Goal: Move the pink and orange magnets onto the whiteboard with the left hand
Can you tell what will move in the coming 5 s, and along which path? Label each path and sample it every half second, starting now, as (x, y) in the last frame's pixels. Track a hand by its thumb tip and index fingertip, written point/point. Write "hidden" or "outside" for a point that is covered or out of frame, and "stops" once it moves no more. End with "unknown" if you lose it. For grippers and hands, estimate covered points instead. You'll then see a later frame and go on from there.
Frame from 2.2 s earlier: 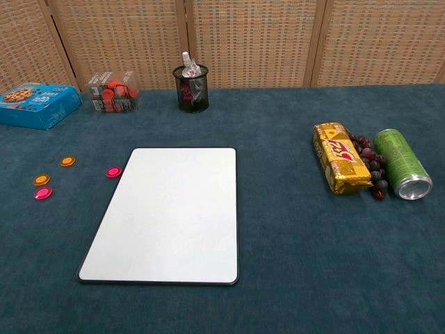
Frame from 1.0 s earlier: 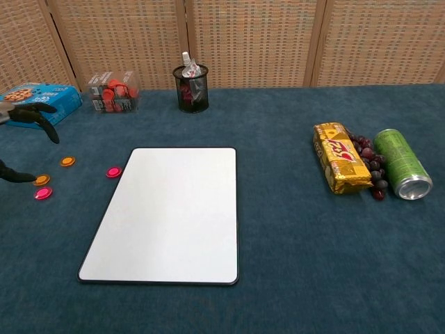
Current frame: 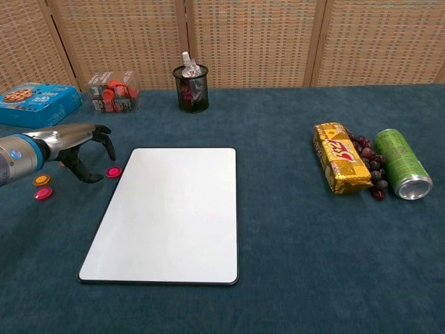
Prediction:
pink round magnet: (114, 172) (113, 173) (113, 171) (121, 188) (127, 236) (126, 254) stops
pink round magnet: (43, 193) (43, 193) (43, 193) (43, 193) hidden (43, 193) (43, 193) (43, 193) (43, 193) (43, 194) (57, 193)
left robot hand: (103, 177)/(114, 159) (110, 180)/(118, 164) (112, 179)/(117, 167) (118, 196)/(128, 183) (116, 246)/(138, 220) (87, 236)/(112, 208) (36, 201)/(53, 182) (21, 192)/(33, 176) (31, 197)/(43, 181) (36, 202)/(47, 186) (52, 203)/(61, 187)

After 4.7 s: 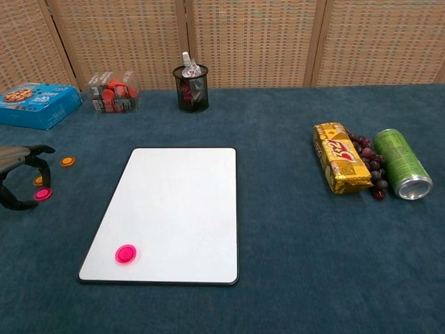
pink round magnet: (43, 194) (66, 192) (112, 205) (156, 237) (163, 253) stops
left robot hand: (38, 204)/(47, 188) (61, 202)/(71, 186) (107, 214)/(117, 197) (150, 247)/(161, 228) (147, 250)/(173, 215) (77, 206)/(97, 179) (21, 176)/(34, 158) (21, 181)/(32, 166) (32, 184)/(41, 172) (40, 187)/(48, 175) (43, 188)/(50, 176)

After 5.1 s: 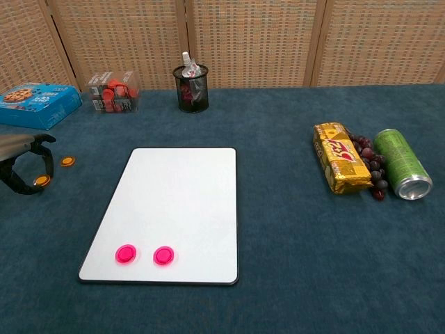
orange round magnet: (42, 181) (94, 186) (151, 211) (158, 222) stops
orange round magnet: (67, 161) (67, 161) (67, 161) (67, 161) hidden (67, 161) (67, 161) (67, 161) (67, 163) (67, 164) (80, 171)
left robot hand: (43, 188)/(50, 177) (92, 196)/(103, 182) (150, 222)/(161, 208) (155, 228)/(170, 207) (119, 197)/(140, 167) (60, 164)/(76, 141) (55, 163)/(65, 150) (63, 166)/(71, 153) (63, 170)/(70, 158) (65, 170)/(70, 159) (76, 177)/(84, 165)

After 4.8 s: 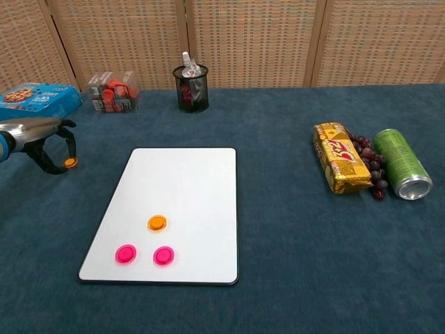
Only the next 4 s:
orange round magnet: (70, 163) (95, 184) (111, 201) (117, 212) (120, 216) (119, 219) stops
left robot hand: (67, 168)/(73, 157) (90, 191)/(100, 178) (106, 210)/(118, 195) (111, 221)/(124, 206) (114, 225)/(126, 210) (112, 226)/(127, 208) (102, 207)/(136, 153) outside outside

